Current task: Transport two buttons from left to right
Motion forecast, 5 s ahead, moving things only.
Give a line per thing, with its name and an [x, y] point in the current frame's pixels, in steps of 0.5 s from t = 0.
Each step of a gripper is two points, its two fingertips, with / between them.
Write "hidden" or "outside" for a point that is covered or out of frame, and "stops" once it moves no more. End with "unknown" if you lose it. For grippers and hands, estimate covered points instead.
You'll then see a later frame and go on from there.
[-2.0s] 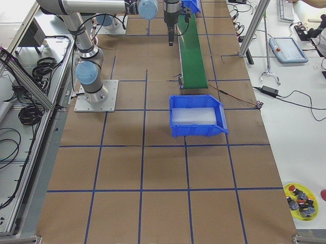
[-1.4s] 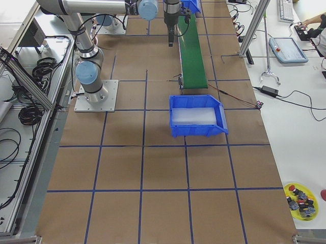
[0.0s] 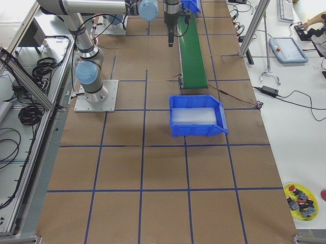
robot's left gripper: outside outside outside outside/[170, 2] [171, 2]/[171, 7] [171, 4]/[171, 9] [171, 6]/[172, 8] [173, 1]/[173, 3] outside outside [182, 2]/[183, 5]

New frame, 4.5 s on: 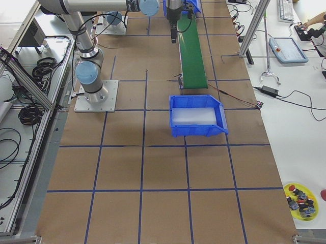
yellow-capped push button: hidden hidden hidden [186, 17] [186, 19] [186, 21] [186, 22] [187, 24] [187, 26] [187, 27] [188, 29]
robot's left gripper: outside [182, 3]/[183, 5] [184, 13]/[185, 15] [185, 17]/[186, 20] [187, 12]/[189, 17] outside/[188, 4] outside outside outside outside outside/[182, 4]

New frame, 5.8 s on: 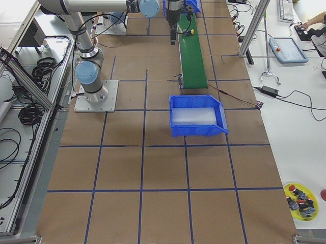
yellow-capped push button: [188, 33] [188, 34] [189, 36] [189, 38] [189, 40] [190, 42] [190, 44] [190, 46] [190, 48] [191, 51] [191, 53]
robot's left gripper: [181, 3]/[182, 8] [181, 5]/[182, 8] outside/[182, 2] outside outside outside [186, 3]/[185, 5] [185, 12]/[185, 14] [185, 16]/[184, 18] [187, 13]/[186, 18] [189, 2]/[189, 8]

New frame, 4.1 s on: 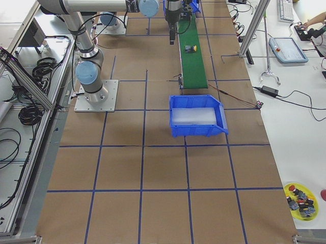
yellow-capped push button: [191, 49] [191, 51] [191, 53] [192, 55] [192, 58] [193, 60] [193, 62] [193, 64] [193, 66] [194, 69] [195, 76]
robot's left gripper: [185, 16]/[184, 19] [187, 12]/[187, 17] outside/[188, 5] outside outside stops
robot's right gripper: [172, 34]/[172, 44] [172, 34]/[172, 44] [172, 35]/[172, 45] [179, 40]/[179, 50] [190, 47]/[191, 57] [198, 54]/[199, 64] [197, 52]/[198, 63] [196, 56]/[196, 66] [194, 62]/[195, 72] [194, 65]/[195, 74] [196, 71]/[197, 75]

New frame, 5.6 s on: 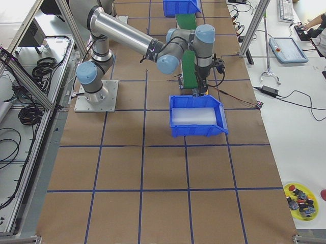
yellow-capped push button: [199, 92] [194, 105] [188, 117] [184, 117] stops
red-capped push button: hidden hidden [189, 39] [189, 41] [190, 43] [190, 45] [190, 47] [191, 49] [191, 51] [192, 53] [192, 56]
robot's right gripper: [200, 91]/[202, 96] [193, 109]/[194, 115] [190, 115]/[191, 120] [185, 116]/[186, 121] [184, 113]/[186, 122] [189, 108]/[192, 120] [199, 89]/[200, 102] [198, 72]/[199, 84] [196, 56]/[196, 66] [194, 53]/[194, 63] [193, 52]/[193, 61]

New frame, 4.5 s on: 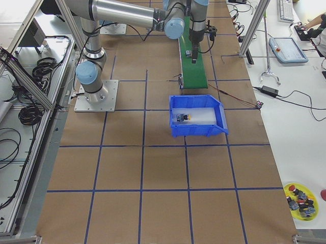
red-capped push button: [192, 53] [192, 56] [192, 58] [193, 60] [193, 63] [193, 65] [194, 66] [195, 67] [197, 73] [200, 86] [204, 99]
robot's right gripper: [194, 53]/[194, 63] [193, 52]/[193, 61] [194, 53]/[195, 62] [198, 54]/[198, 64] [196, 57]/[197, 67] [194, 60]/[195, 70] [193, 63]/[194, 73] [193, 66]/[193, 73] [197, 66]/[198, 70] [203, 75]/[204, 80] [204, 97]/[204, 102]

